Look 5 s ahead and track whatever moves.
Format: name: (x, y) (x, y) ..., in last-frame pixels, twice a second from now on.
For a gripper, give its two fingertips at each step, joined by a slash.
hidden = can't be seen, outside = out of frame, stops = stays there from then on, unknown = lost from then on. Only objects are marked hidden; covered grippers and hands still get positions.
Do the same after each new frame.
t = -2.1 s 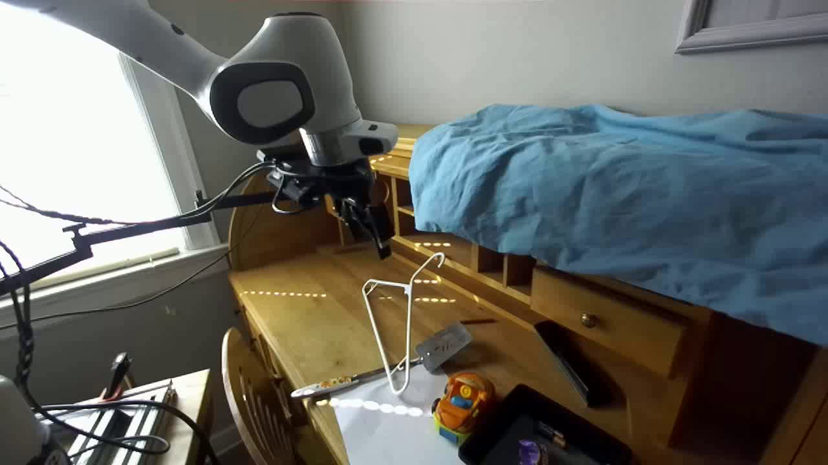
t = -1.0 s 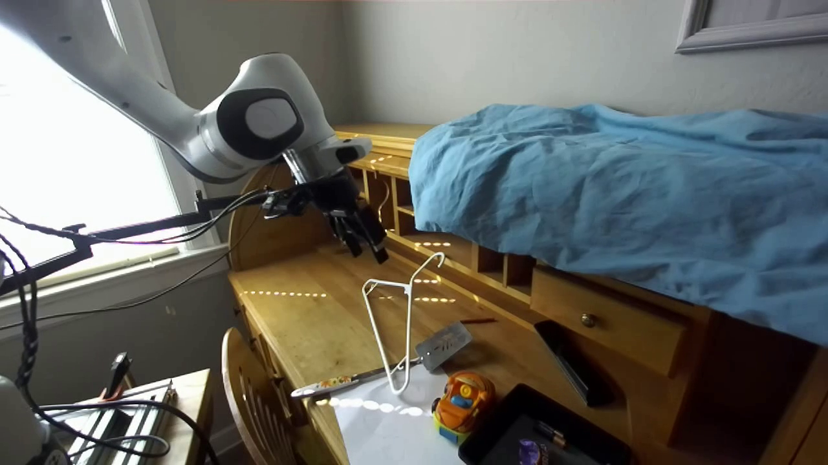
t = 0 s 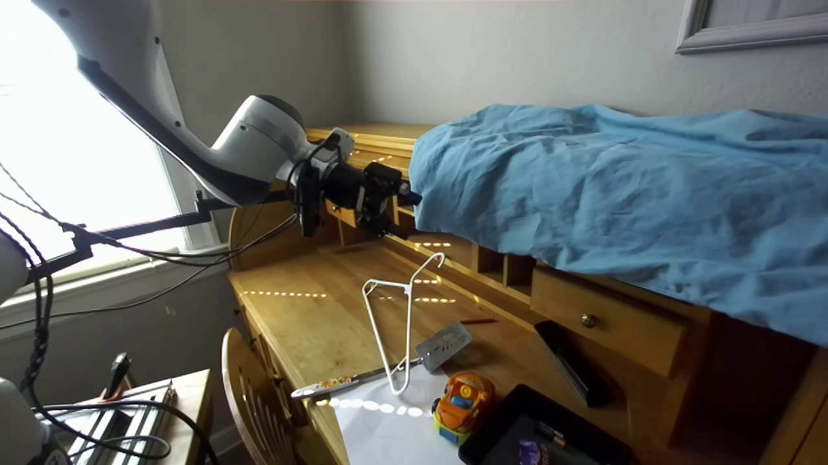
gripper: (419, 202)/(409, 234) (429, 241)/(417, 265) (424, 226)/(417, 250) (416, 212)/(413, 235) (420, 204)/(420, 226) (425, 209)/(425, 219) (419, 218)/(419, 218) (406, 214)/(406, 214) (413, 202)/(413, 202) (419, 160)/(418, 160) (421, 112)/(421, 112)

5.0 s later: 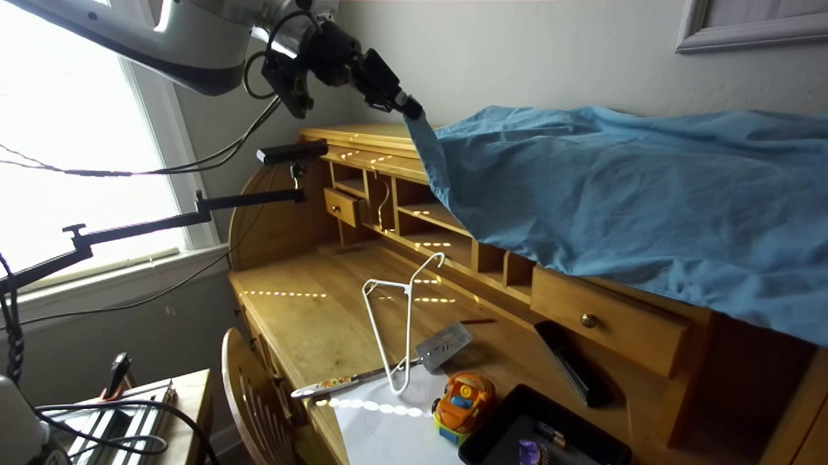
blue cloth: (639, 203) (646, 200) (661, 189) (666, 180) (669, 186) (670, 173) (672, 165) (675, 164) (684, 171) (691, 176) (691, 176)
gripper: (421, 112)/(421, 112) (439, 95)/(438, 96) (422, 54)/(422, 55) (423, 53)/(422, 53) (446, 36)/(445, 37) (486, 14)/(485, 15) (513, 18)/(512, 19) (521, 40)/(520, 40) (533, 33)/(518, 44) outside outside

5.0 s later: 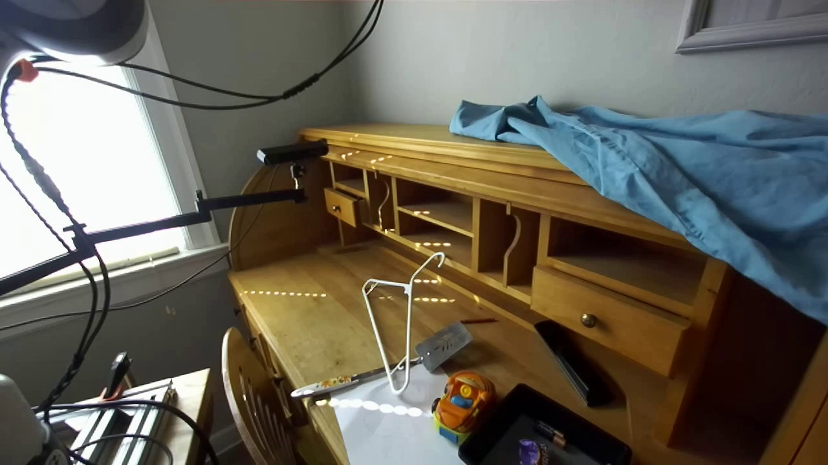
gripper: outside outside/(547, 0) outside/(551, 5) (639, 1)/(637, 6) (638, 99)/(677, 83) (637, 187)/(722, 154) (712, 177)/(802, 113) (817, 315)/outside (802, 335)/outside (790, 321)/outside (773, 278)/outside

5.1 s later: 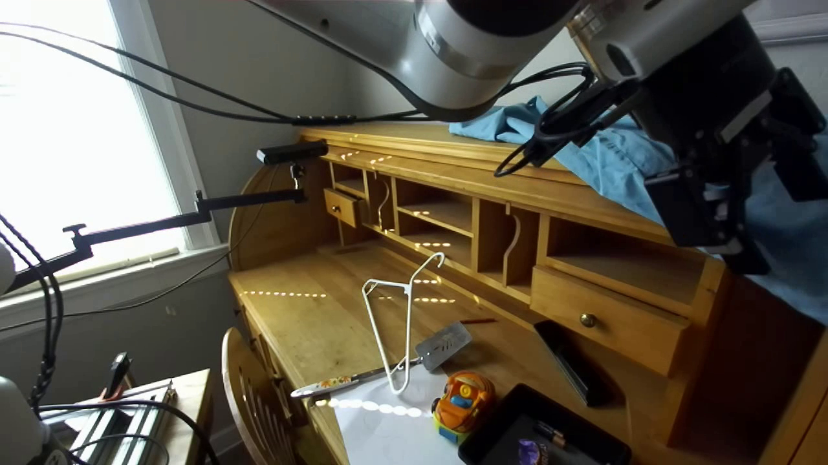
blue cloth: (691, 176) (695, 187) (692, 191) (693, 192) (695, 193) (698, 194) (700, 194) (701, 194) (703, 193) (702, 189) (673, 162)
gripper: (759, 270)/(817, 200) (649, 226)/(711, 169) (626, 231)/(690, 175) (633, 230)/(711, 171) (635, 276)/(735, 215) (656, 307)/(767, 239) (686, 317)/(809, 242) (673, 335)/(757, 273) (718, 329)/(757, 298) (757, 311)/(760, 309) (806, 184)/(809, 181)

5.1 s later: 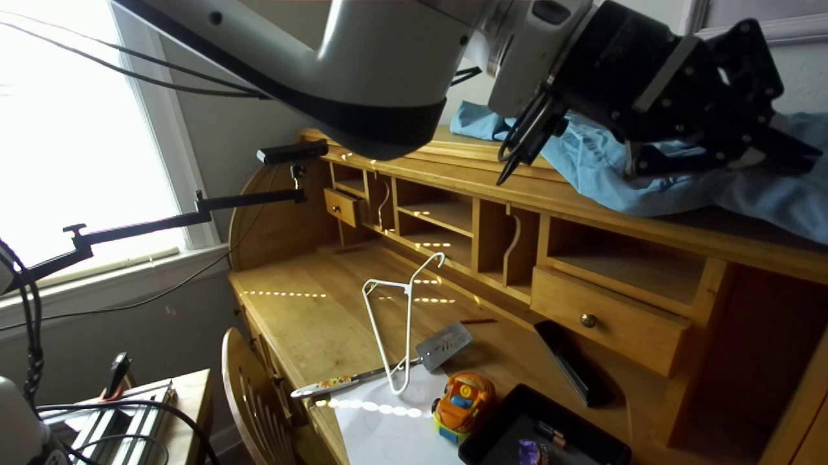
blue cloth: (669, 159) (659, 149) (671, 127) (694, 100) (694, 98) (694, 96) (696, 99) (699, 102) (700, 105) (693, 110) (683, 116)
gripper: (803, 165)/(805, 162) (732, 144)/(734, 142) (795, 33)/(796, 31) outside outside outside outside outside outside outside outside

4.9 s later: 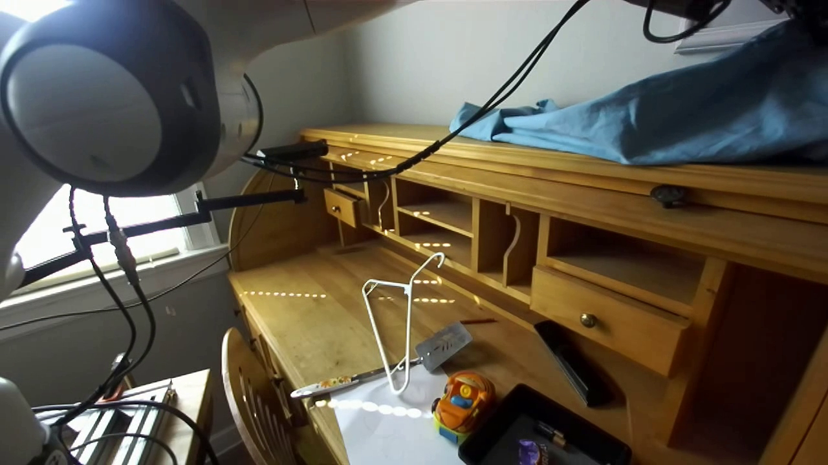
blue cloth: (686, 115) (668, 122) (665, 124) stops
gripper: outside outside/(825, 37) outside outside outside outside outside outside (637, 26)/(611, 33) (616, 71)/(608, 70) (622, 117)/(619, 110)

